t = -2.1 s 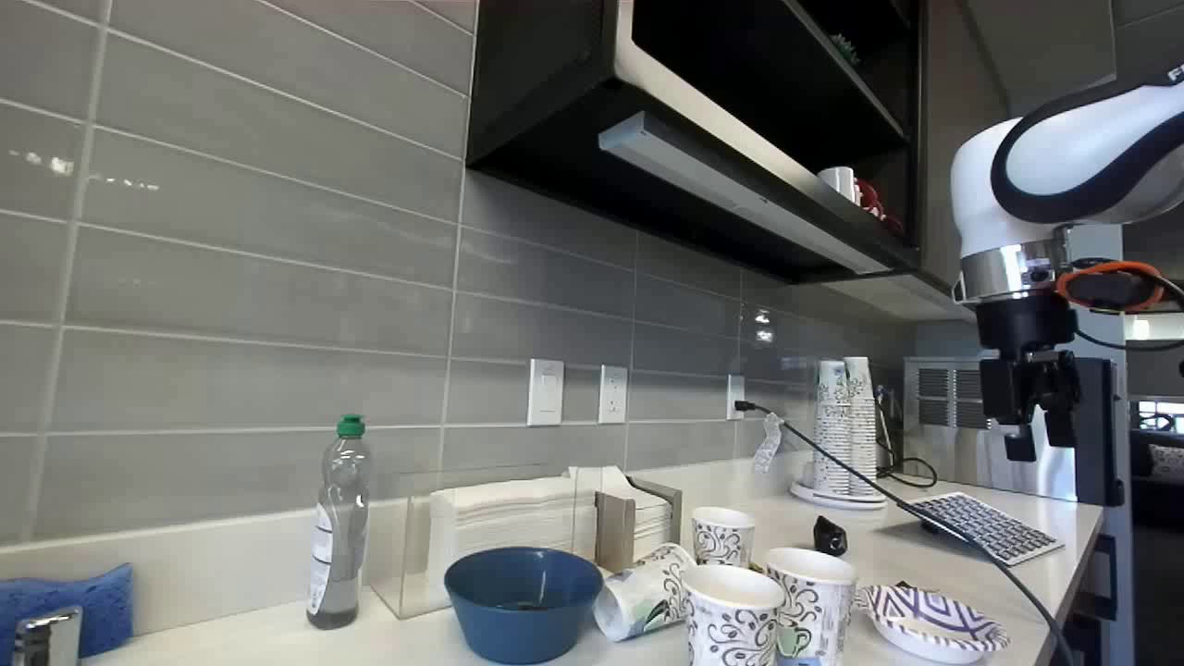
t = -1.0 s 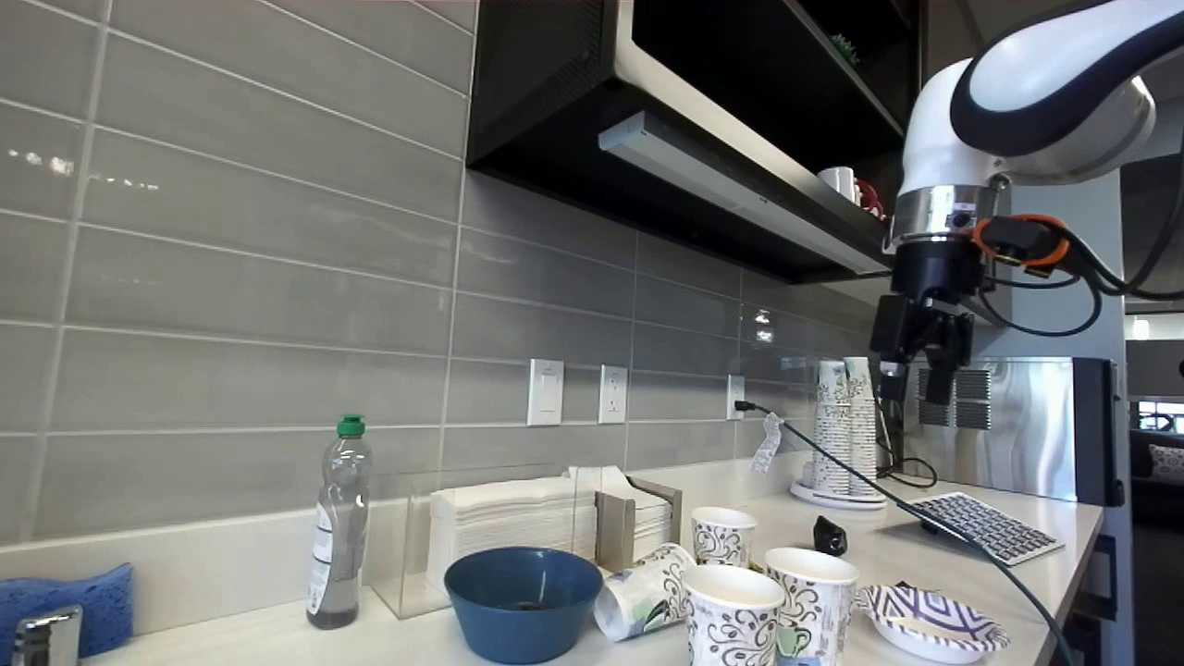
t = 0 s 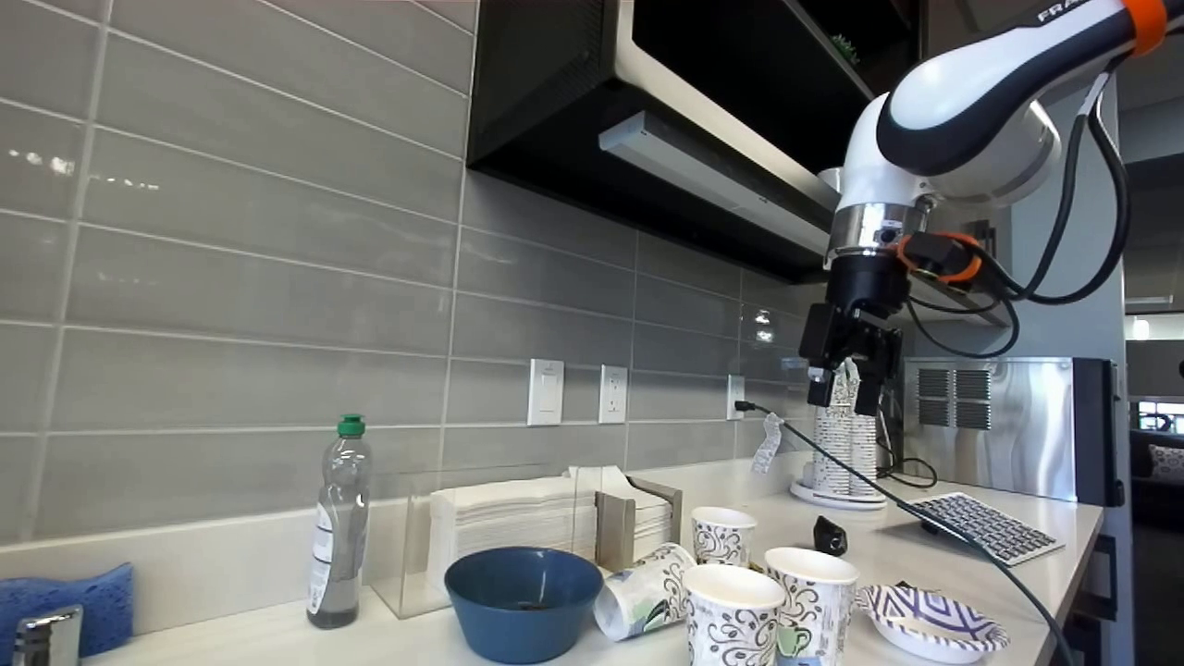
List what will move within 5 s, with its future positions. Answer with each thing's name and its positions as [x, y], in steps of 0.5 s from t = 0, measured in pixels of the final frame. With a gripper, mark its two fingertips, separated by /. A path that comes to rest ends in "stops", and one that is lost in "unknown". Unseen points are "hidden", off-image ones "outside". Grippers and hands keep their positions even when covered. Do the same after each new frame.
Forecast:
gripper: [865, 415]/[821, 407] [794, 419]/[743, 391] [739, 469]/[686, 437] [734, 480]/[680, 447] [725, 518]/[668, 489] [709, 526]/[651, 498] [706, 540]/[645, 511] [707, 550]/[645, 522] [706, 555]/[645, 529] [699, 559]/[640, 536] [691, 560]/[636, 542]

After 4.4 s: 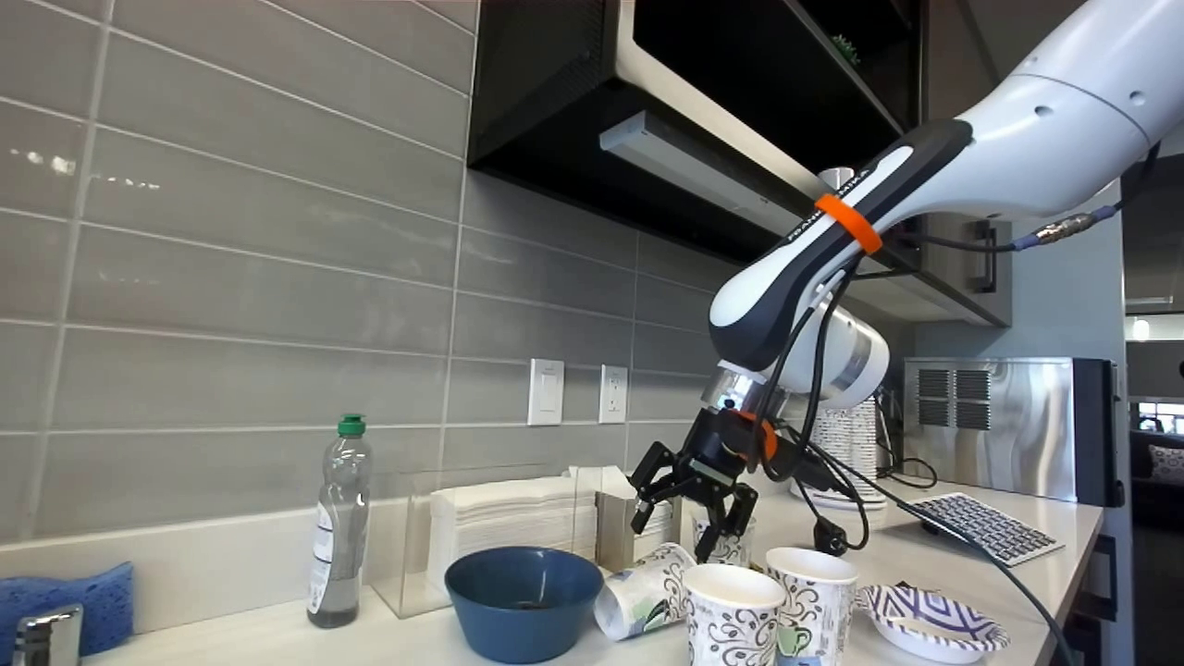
patterned paper cup: [648, 592] [649, 591] [651, 590] [665, 571] [665, 548] [658, 541] [658, 541] [655, 545] [661, 556] [668, 565] [675, 569]
gripper: [700, 558]/[640, 534] [695, 559]/[637, 540] [677, 562]/[646, 552] [661, 532]/[658, 531] [653, 507]/[651, 507] [646, 502]/[643, 501] [638, 501]/[635, 502] [637, 506]/[634, 506] [641, 515]/[639, 515] [642, 524]/[639, 525] [652, 530]/[649, 531]

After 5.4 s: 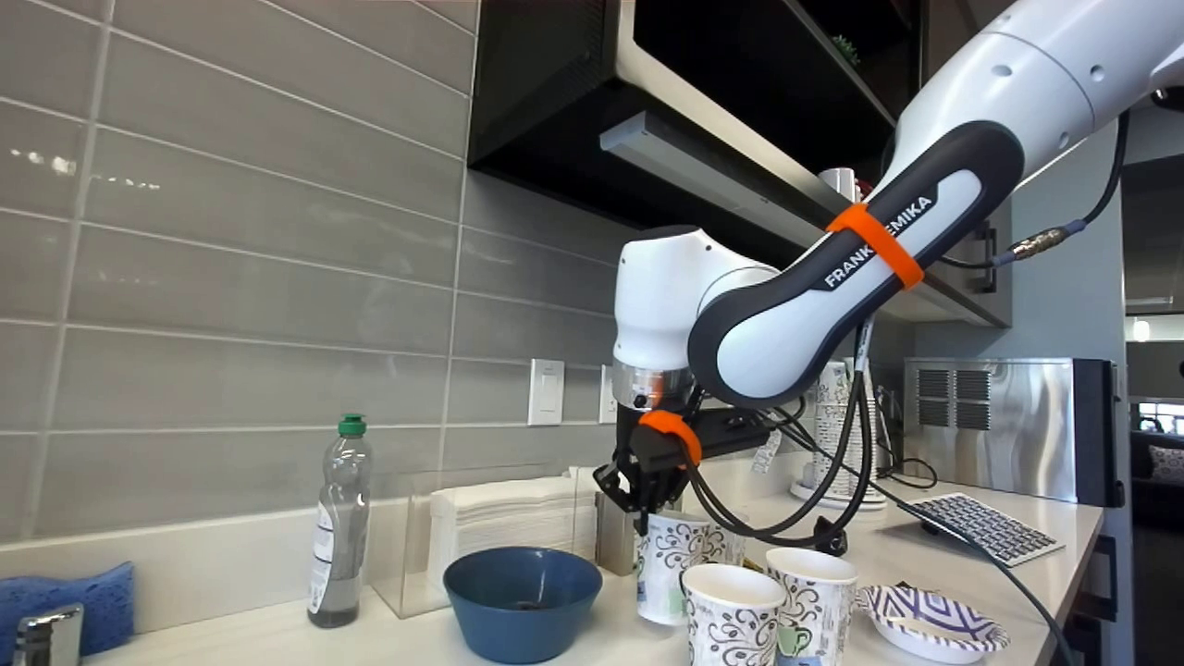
gripper: [644, 529]/[641, 529] [641, 530]/[638, 531] [638, 526]/[635, 527] [636, 530]/[633, 531] [637, 533]/[634, 534] [639, 531]/[626, 536] [652, 520]/[608, 538] [644, 523]/[612, 536] [625, 523]/[623, 524] stops

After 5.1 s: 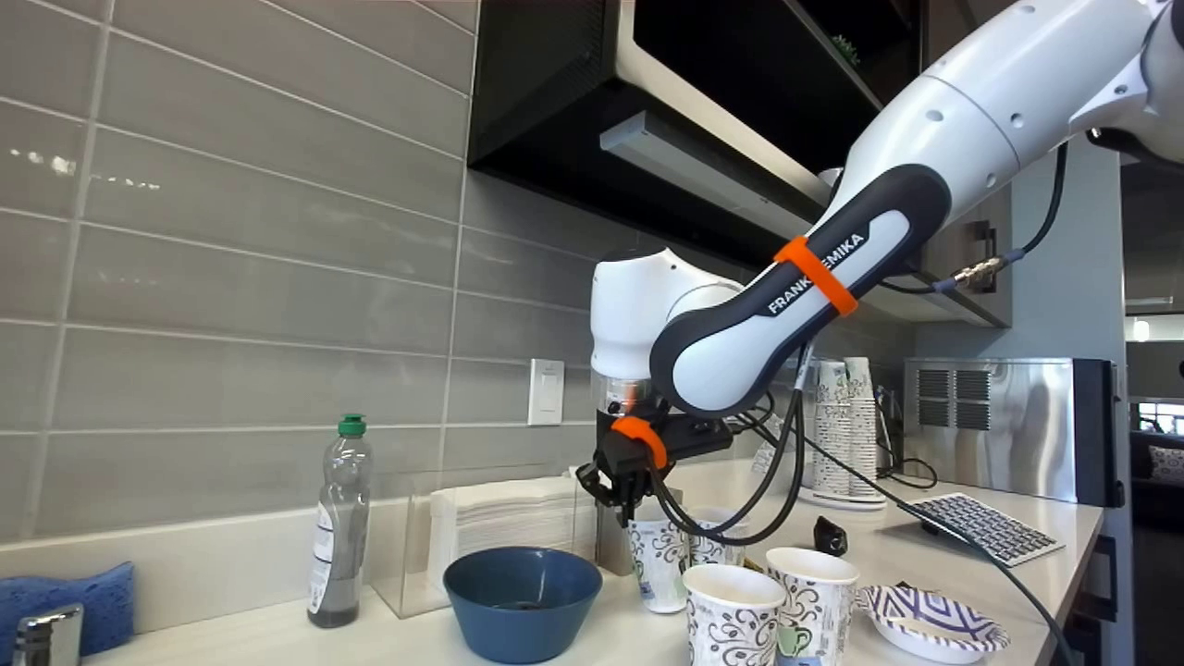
gripper: [626, 521]/[624, 522] [627, 520]/[625, 520] [628, 520]/[626, 520] [627, 517]/[625, 518] [631, 516]/[620, 518] [652, 499]/[607, 505] [688, 452]/[625, 463] [707, 445]/[642, 457] [713, 455]/[649, 470] [724, 467]/[658, 481] [738, 488]/[672, 501]

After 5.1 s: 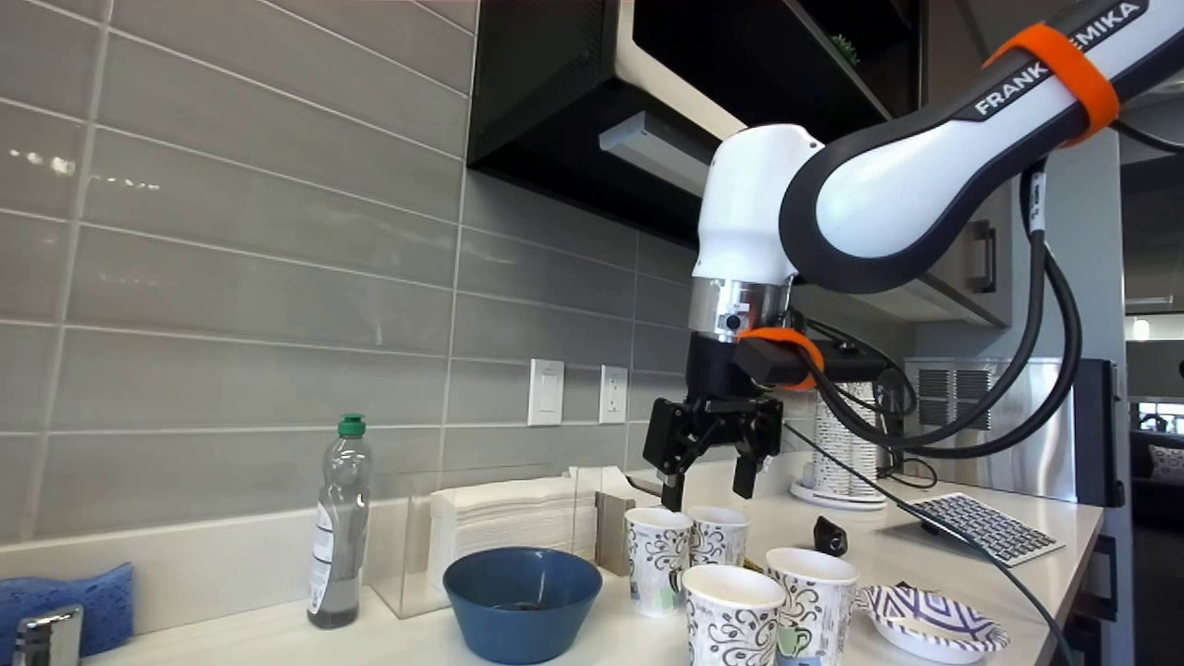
patterned paper cup: [731, 635] [731, 635] [731, 635] [731, 635] [731, 635] [719, 632] [712, 622] [709, 598] [706, 574] [703, 544] [702, 509]
gripper: [739, 494]/[673, 506] [757, 518]/[685, 526] [777, 545]/[701, 553] [789, 561]/[717, 570] [787, 573]/[719, 580] [767, 596]/[741, 599] [752, 593]/[749, 593] [748, 569]/[746, 569] [745, 547]/[743, 547] [740, 500]/[738, 500] [739, 493]/[737, 493]

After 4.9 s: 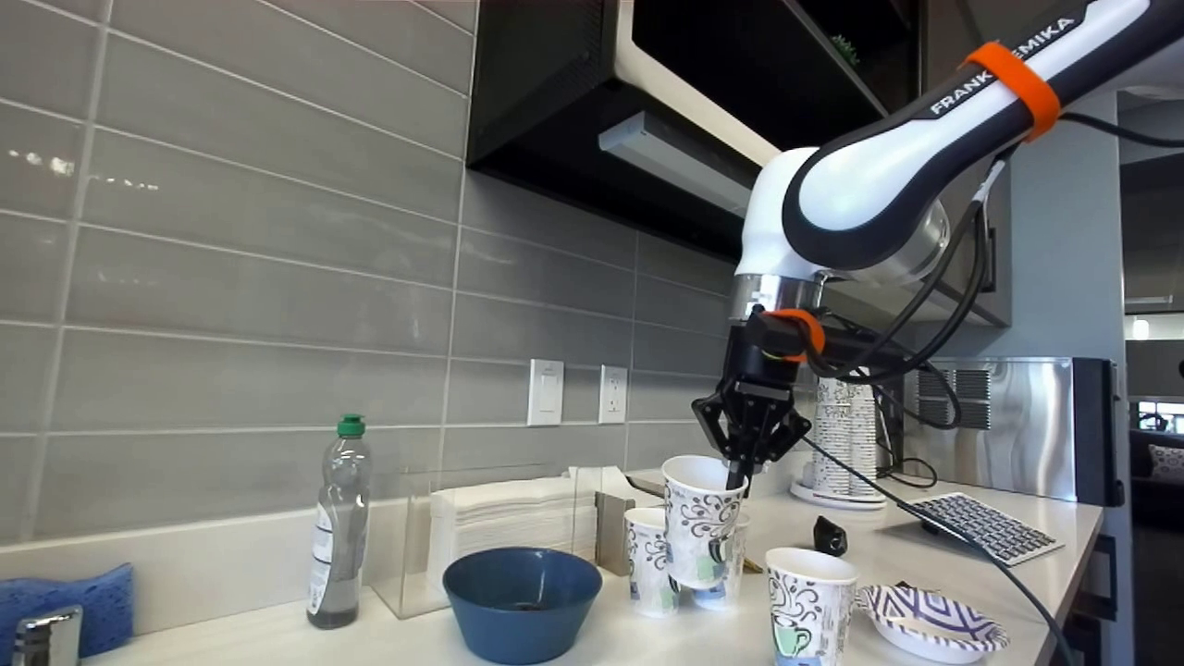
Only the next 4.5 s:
patterned paper cup: [701, 520] [703, 481] [709, 446] [708, 443] [703, 456] [701, 461] [697, 463] [697, 467] stops
gripper: [739, 494]/[737, 494] [742, 458]/[740, 458] [746, 427]/[745, 426] [744, 423]/[742, 423] [739, 437]/[737, 437] [735, 440]/[734, 440] [732, 443]/[731, 442] [732, 446]/[730, 446] [734, 450]/[730, 449] [748, 447]/[711, 439]

